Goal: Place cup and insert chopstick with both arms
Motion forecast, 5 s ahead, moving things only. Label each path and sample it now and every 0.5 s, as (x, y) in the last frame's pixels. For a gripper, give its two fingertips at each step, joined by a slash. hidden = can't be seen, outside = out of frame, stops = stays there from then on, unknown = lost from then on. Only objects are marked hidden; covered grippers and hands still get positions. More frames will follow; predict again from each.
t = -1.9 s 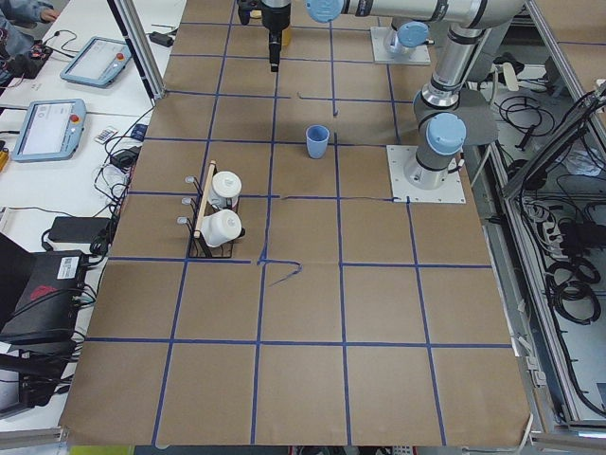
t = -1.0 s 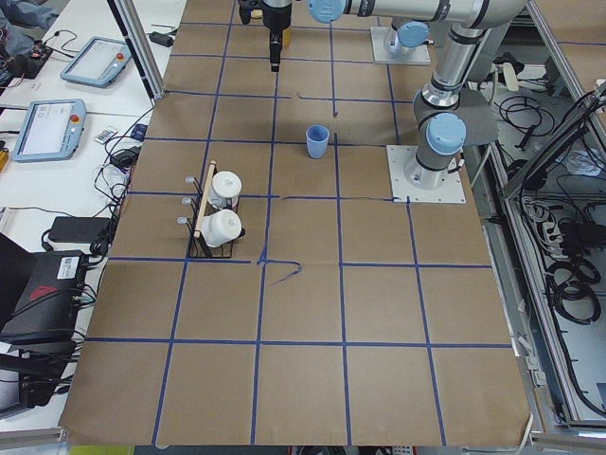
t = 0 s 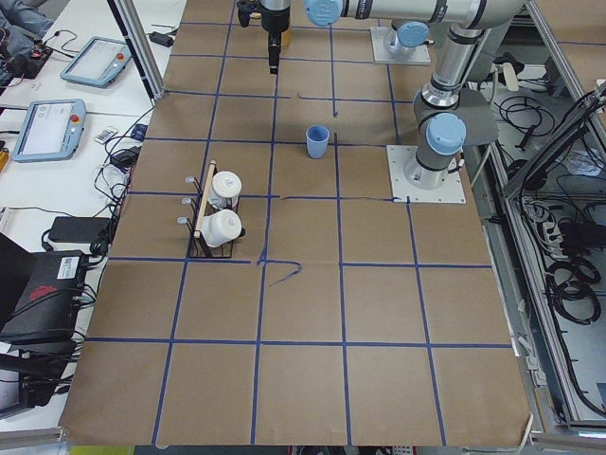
light blue cup: (317, 141) (317, 141) (317, 141) (317, 141) (317, 141) (317, 141) (317, 141) (317, 141) (317, 141) (317, 138) (313, 119)
robot's left gripper: (274, 75)/(275, 56) (275, 76)/(276, 57) (276, 79)/(277, 60) (286, 97)/(286, 78) (304, 124)/(304, 104) (316, 138)/(316, 118) (320, 154)/(317, 133) (320, 152)/(316, 133) (324, 158)/(321, 139) (321, 153)/(320, 147) (311, 140)/(311, 139)
robot's right gripper: (305, 0)/outside (311, 0)/outside outside outside outside outside outside stops

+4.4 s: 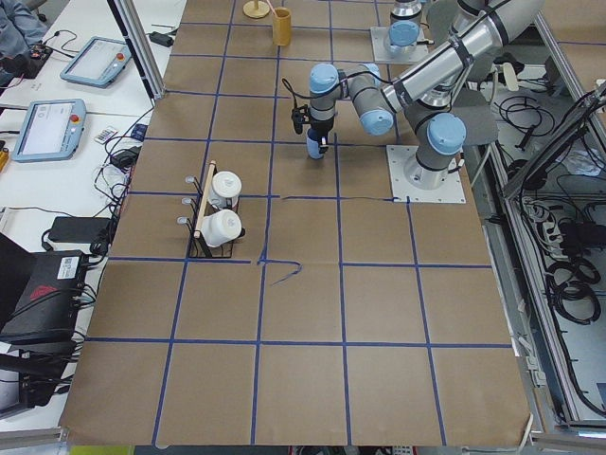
light blue cup: (317, 141) (313, 122) (309, 103) (306, 87) (310, 89) stops
pink chopstick: (276, 14) (276, 14) (276, 14) (276, 14) (276, 14) (276, 14) (277, 16) (281, 22) (286, 28) (297, 41) (303, 48)
robot's left gripper: (322, 154)/(321, 147) (312, 143)/(312, 142) (309, 108)/(309, 107) (310, 94)/(310, 93) (314, 95)/(314, 94) (315, 94)/(315, 93) (312, 90)/(308, 81) (299, 84)/(296, 67) (279, 80)/(281, 61) stops
robot's right gripper: (260, 2)/outside (259, 0)/outside outside outside outside outside outside outside (267, 3)/(268, 2) (283, 23)/(283, 21) (289, 32)/(289, 30)

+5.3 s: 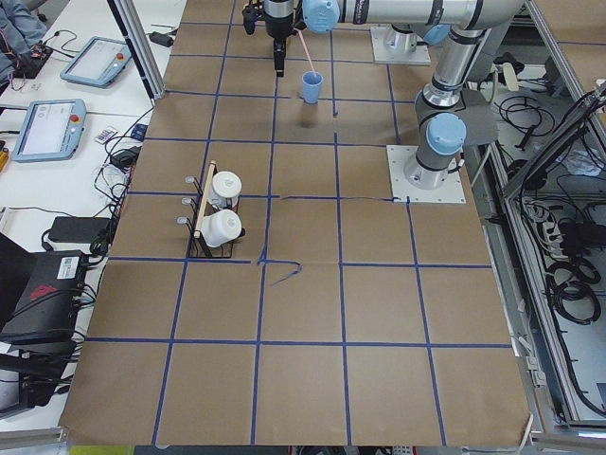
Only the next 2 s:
pink chopstick: (306, 51) (304, 66) (302, 76) stops
robot's right gripper: (292, 37)/(292, 36) (295, 41)/(295, 39) (292, 40)/(292, 27) (277, 15)/outside outside

